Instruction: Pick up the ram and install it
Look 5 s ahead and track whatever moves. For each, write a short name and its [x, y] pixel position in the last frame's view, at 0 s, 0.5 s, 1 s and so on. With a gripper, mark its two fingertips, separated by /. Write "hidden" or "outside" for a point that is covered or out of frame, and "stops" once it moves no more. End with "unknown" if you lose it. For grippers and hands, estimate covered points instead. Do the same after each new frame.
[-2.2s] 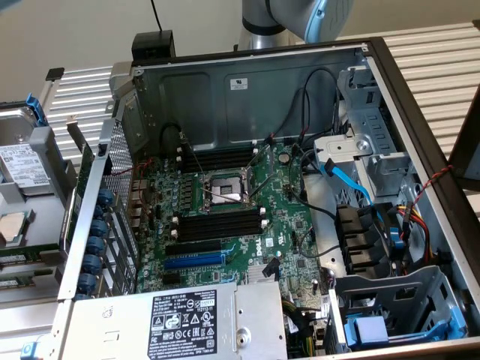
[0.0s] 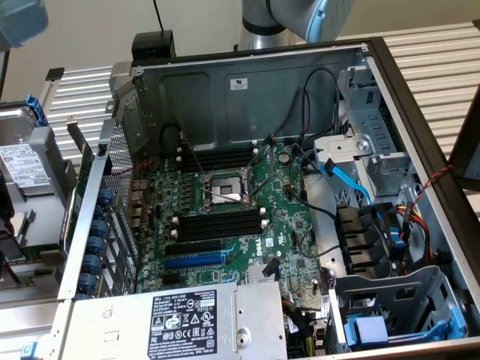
black two-finger gripper: [6, 279]/[15, 257] [7, 280]/[16, 259] [8, 281]/[17, 260] [10, 283]/[18, 261] [12, 284]/[20, 262] [13, 285]/[21, 264] [15, 286]/[22, 265] stops

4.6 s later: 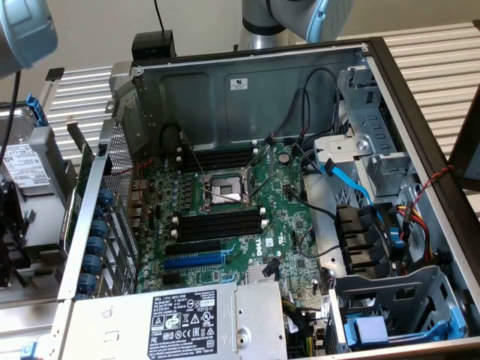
green RAM stick: [13, 282] [13, 282] [13, 282] [13, 282] [13, 282] [13, 282] [13, 282] [13, 280] [11, 273] [10, 263] [10, 252]
black two-finger gripper: [16, 287]/[23, 266] [16, 288]/[24, 268] [17, 288]/[24, 268] [18, 287]/[24, 271] [21, 283]/[23, 276] [21, 283]/[23, 278] [21, 283]/[23, 278] [19, 280]/[21, 276] [14, 274]/[16, 269] outside outside

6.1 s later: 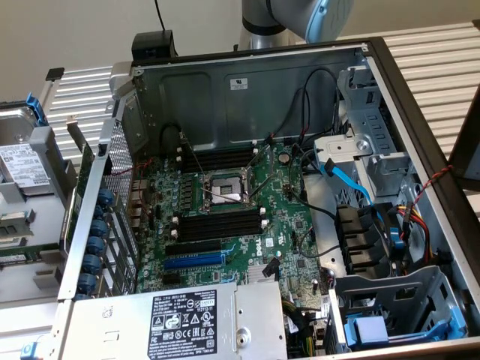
green RAM stick: [9, 227] [10, 214] [12, 199] [13, 182] [17, 167] [22, 156] [29, 148] [38, 144] [50, 140] [63, 139] [77, 138]
black two-finger gripper: outside outside outside [0, 182]/[1, 178] [5, 171]/[7, 166] [14, 160]/[16, 155] [28, 151]/[29, 146] [43, 145]/[44, 141] [58, 141]/[59, 137] [74, 139]/[75, 135] [89, 138]/[91, 133]

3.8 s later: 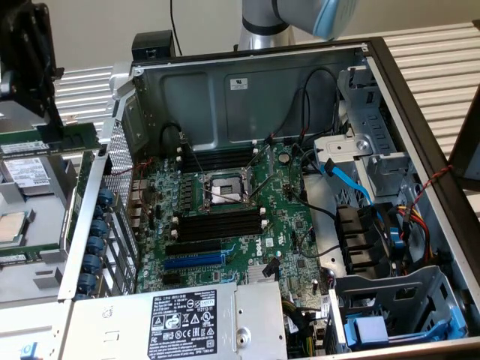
green RAM stick: [44, 141] [58, 140] [71, 138] [86, 137] [101, 136] [116, 134] [131, 130] [145, 127] [156, 122] [164, 116] [172, 109]
black two-finger gripper: [52, 142]/[53, 137] [67, 140]/[69, 136] [83, 138]/[84, 134] [99, 137]/[100, 132] [115, 135]/[116, 131] [130, 133]/[131, 128] [145, 129]/[146, 125] [160, 126]/[161, 121] [171, 121]/[172, 116] [179, 114]/[180, 110] [187, 107]/[188, 103]

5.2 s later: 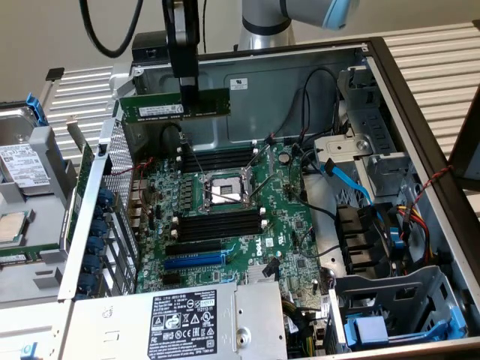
green RAM stick: [175, 106] [181, 104] [186, 102] [192, 100] [195, 100] [196, 103] [196, 106] [197, 109] [198, 114] [201, 121] [203, 128]
black two-finger gripper: [191, 104]/[191, 100] [196, 102]/[196, 98] [202, 100]/[202, 96] [208, 99]/[208, 94] [212, 99]/[212, 94] [212, 102]/[212, 97] [212, 105]/[212, 100] [212, 108]/[212, 103] [213, 113]/[213, 109] [215, 120]/[215, 116] [217, 127]/[217, 123]

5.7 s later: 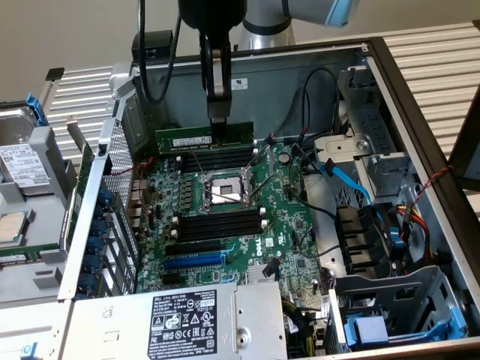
green RAM stick: [205, 138] [207, 144] [208, 151] [209, 157] [210, 162] [210, 169] [211, 174] [212, 177] [212, 179] [213, 182] [213, 184]
black two-finger gripper: [220, 137]/[220, 133] [221, 144]/[221, 139] [221, 150]/[221, 146] [222, 156]/[222, 152] [223, 162]/[223, 157] [224, 168]/[224, 164] [224, 174]/[224, 169] [225, 176]/[225, 172] [225, 179]/[225, 175] [226, 182]/[226, 177] [226, 184]/[226, 180]

